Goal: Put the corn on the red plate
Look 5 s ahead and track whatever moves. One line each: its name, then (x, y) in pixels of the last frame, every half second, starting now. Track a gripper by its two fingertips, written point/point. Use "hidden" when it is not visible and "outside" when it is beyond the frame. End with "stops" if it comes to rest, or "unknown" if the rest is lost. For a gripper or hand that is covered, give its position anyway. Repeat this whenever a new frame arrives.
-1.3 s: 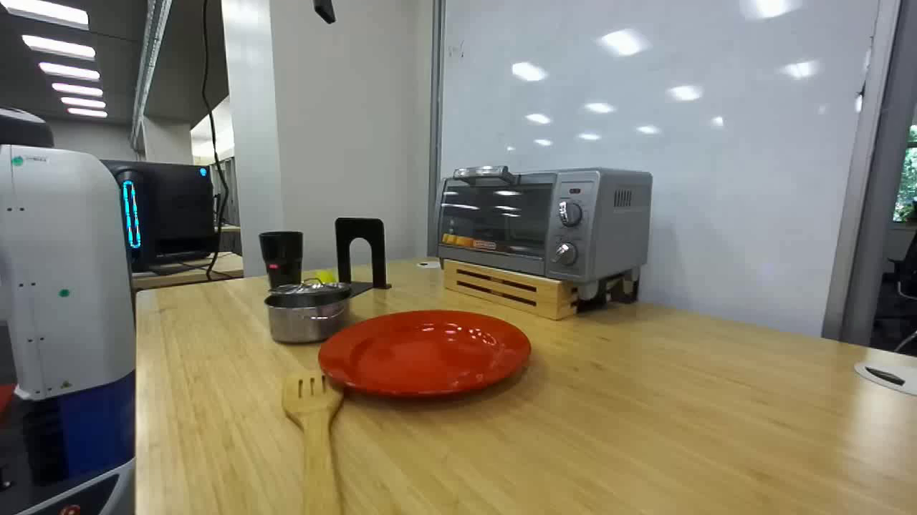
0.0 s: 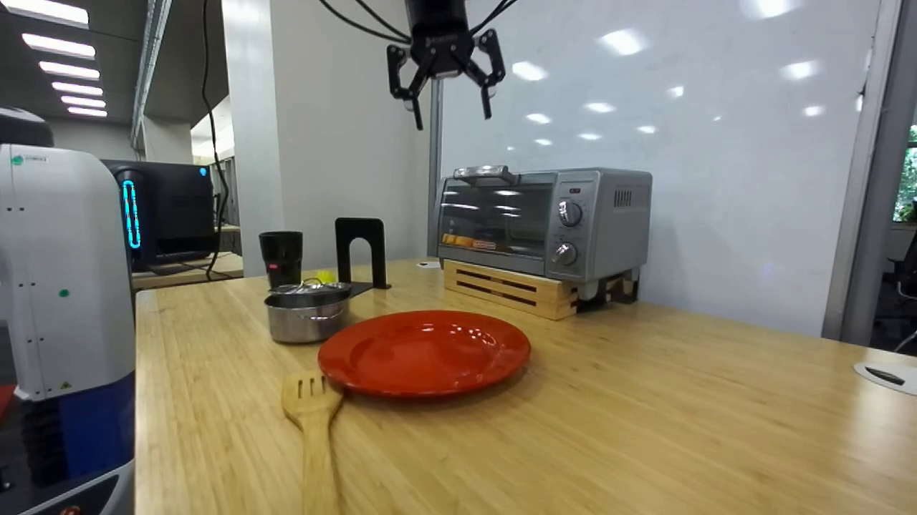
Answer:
gripper: (487, 118)/(425, 130) (431, 169)/(380, 171) (404, 192)/(355, 194) (387, 208)/(338, 209) (387, 211)/(338, 212) (361, 253)/(314, 256) (352, 272)/(306, 279) (348, 277)/(302, 284) (349, 277)/(303, 284) stops

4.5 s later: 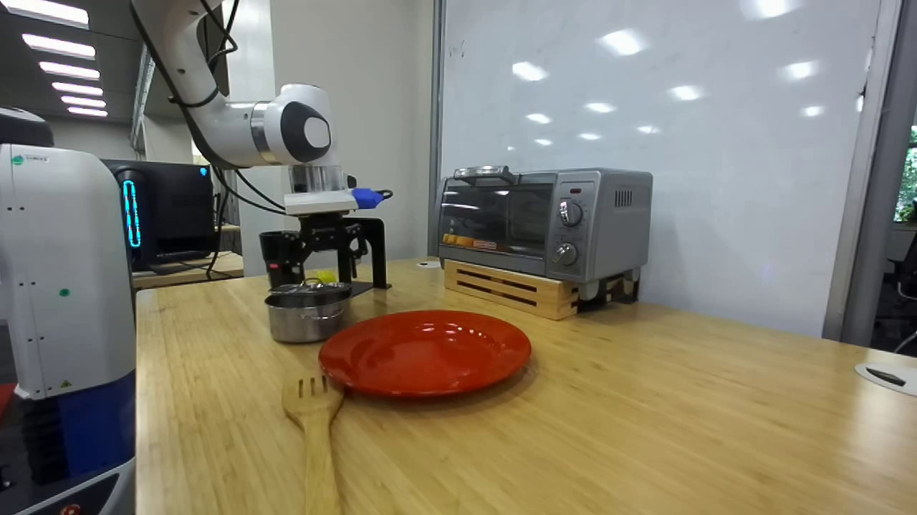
yellow toy corn: (324, 282) (324, 282) (324, 282) (327, 278) (324, 248) (313, 190) (368, 175) (407, 228) (410, 292) (409, 311) (405, 329)
gripper: (352, 275)/(307, 283) (354, 277)/(309, 286) (351, 290)/(312, 298) (339, 292)/(319, 296) (337, 256)/(317, 260) (325, 201)/(302, 202) (381, 189)/(355, 189) (422, 240)/(397, 238) (420, 310)/(397, 304) (414, 332)/(392, 325) (417, 343)/(393, 335)

